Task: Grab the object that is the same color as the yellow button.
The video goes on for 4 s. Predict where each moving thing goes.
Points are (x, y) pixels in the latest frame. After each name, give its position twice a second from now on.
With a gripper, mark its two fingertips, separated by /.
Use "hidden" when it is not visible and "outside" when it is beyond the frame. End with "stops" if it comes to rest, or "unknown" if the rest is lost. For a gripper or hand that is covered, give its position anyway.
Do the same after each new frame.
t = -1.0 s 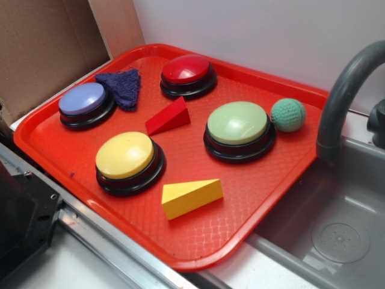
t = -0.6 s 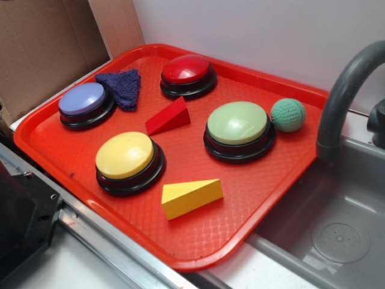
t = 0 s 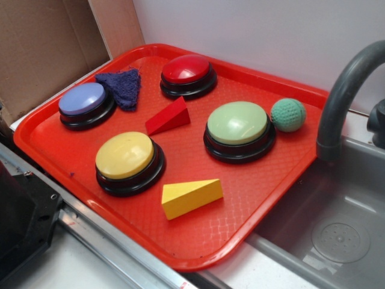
yellow wedge block: (190, 197) (190, 197) (190, 197) (190, 197) (190, 197) (190, 197) (189, 186) (187, 172) (185, 164)
robot's right gripper: outside outside (210, 70)/(215, 112) (196, 134)/(195, 180) (185, 159)/(182, 201) (182, 179)/(177, 220) (193, 191)/(190, 230) (193, 202)/(192, 225) (173, 129)/(175, 149)

